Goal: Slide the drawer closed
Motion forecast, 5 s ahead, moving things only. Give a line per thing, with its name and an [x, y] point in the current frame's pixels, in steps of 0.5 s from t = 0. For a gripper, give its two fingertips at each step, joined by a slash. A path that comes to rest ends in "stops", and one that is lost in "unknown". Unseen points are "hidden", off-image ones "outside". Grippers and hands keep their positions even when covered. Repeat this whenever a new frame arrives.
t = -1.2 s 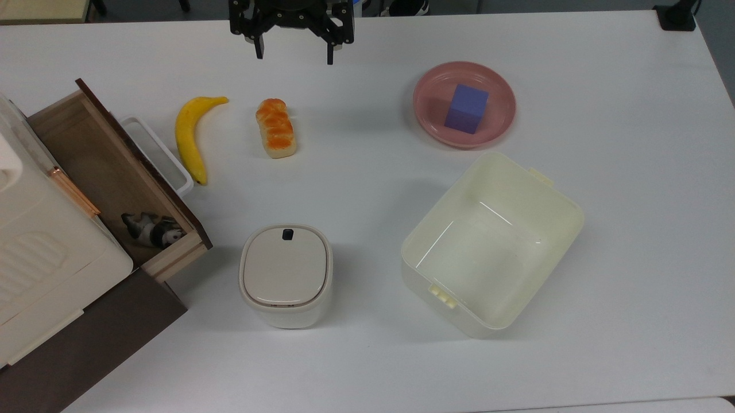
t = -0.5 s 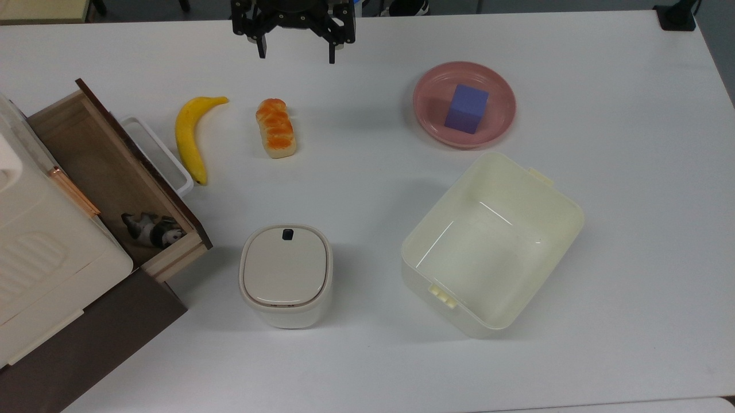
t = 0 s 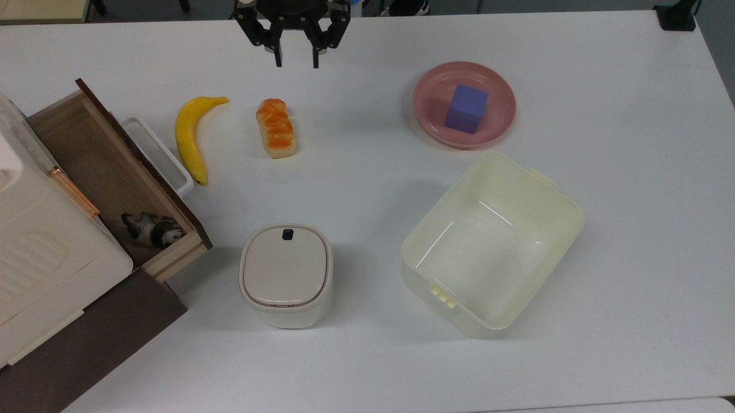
wooden drawer with white handle: [113, 187] [113, 187] [113, 187] [113, 187] [113, 187] [111, 187] [102, 192] [77, 207] [59, 218] stops
black and white plush toy: [153, 229] [153, 229] [153, 229] [153, 229] [153, 229] [152, 230] [143, 233] [125, 244] hidden hidden hidden
gripper: [279, 61]/[317, 62] [299, 63]/[299, 63] [283, 64]/[284, 64] [255, 91]/[256, 91] [219, 133]/[219, 133] [205, 159]/[206, 159] [175, 172]/[175, 173] [139, 178]/[140, 178] [112, 182]/[112, 182] [116, 184]/[117, 184] [208, 190]/[208, 190]

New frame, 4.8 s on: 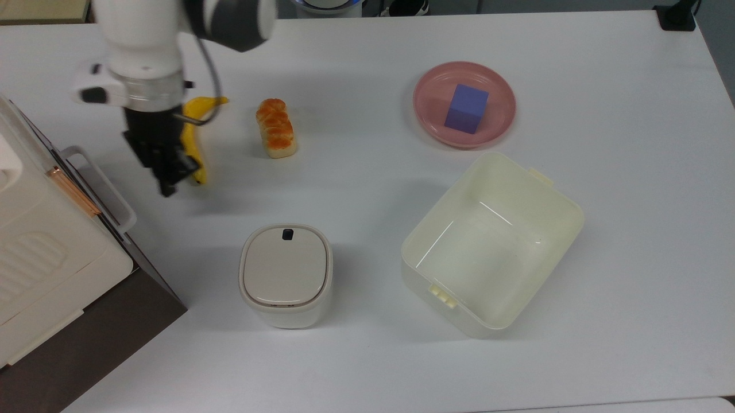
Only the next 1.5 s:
gripper: [167, 194]/[167, 194] [248, 156]/[249, 156] [283, 107]/[288, 108] [253, 75]/[311, 79]

